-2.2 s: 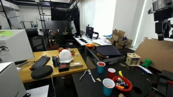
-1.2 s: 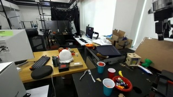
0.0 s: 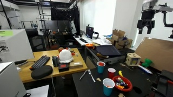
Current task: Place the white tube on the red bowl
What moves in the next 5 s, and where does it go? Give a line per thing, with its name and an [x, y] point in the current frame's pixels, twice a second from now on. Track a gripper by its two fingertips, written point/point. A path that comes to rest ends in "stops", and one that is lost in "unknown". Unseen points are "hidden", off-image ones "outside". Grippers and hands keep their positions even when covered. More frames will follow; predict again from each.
gripper: [148, 34]/[140, 34] [142, 32]/[134, 31] [138, 36]/[130, 35] [138, 44]/[130, 42] [142, 51]/[133, 48] [146, 56]/[138, 53] [149, 59]/[140, 57] [148, 59]/[140, 58] [148, 59]/[140, 58] [147, 59]/[140, 58] [144, 61]/[137, 59]

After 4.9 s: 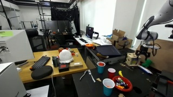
gripper: [145, 60]/[137, 59] [143, 61]/[136, 60] [145, 64]/[138, 63] [147, 66]/[140, 66] [146, 65]/[139, 66] [145, 65]/[139, 65] [145, 65]/[138, 65] [144, 65]/[138, 65] [147, 67]/[140, 66] [150, 71]/[143, 69] [150, 74]/[143, 73]

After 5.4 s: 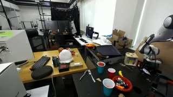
white toothpaste tube: [145, 70] [143, 70] [145, 69] [148, 69] [145, 66] [142, 64] [138, 63] [134, 63] [133, 64] stops
gripper: [148, 73]/[141, 72] [143, 72]/[141, 72] [143, 73]/[143, 73] [152, 73]/[152, 73] [149, 70]/[149, 70] [145, 67]/[145, 67] [141, 67]/[141, 67] [137, 66]/[137, 66] [137, 67]/[137, 67] [136, 67]/[136, 67] [136, 67]/[136, 67]

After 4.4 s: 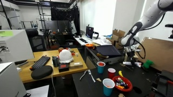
white toothpaste tube: [132, 64] [132, 64] [131, 66] [131, 68] [131, 68] [131, 65] [132, 63] [128, 65] [125, 68] [123, 71] [123, 74]
gripper: [136, 67]/[136, 67] [136, 67]/[136, 67] [136, 68]/[136, 68] [135, 71]/[135, 71] [133, 75]/[133, 75] [136, 69]/[136, 69] [135, 65]/[135, 65] [131, 68]/[131, 68] [126, 70]/[126, 70] [128, 74]/[128, 74] [128, 76]/[128, 76]

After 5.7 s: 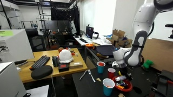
gripper: [127, 79]/[127, 79] [125, 80]/[125, 80] [124, 80]/[126, 81] [123, 79]/[128, 83] [122, 78]/[129, 83] [126, 76]/[132, 82] [130, 69]/[134, 76] [135, 61]/[136, 66] [132, 57]/[130, 62] [123, 53]/[121, 57] [120, 47]/[117, 50]

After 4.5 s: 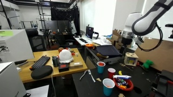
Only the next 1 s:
gripper: [123, 53]/[120, 56] [120, 47]/[116, 50] [121, 45]/[117, 48]

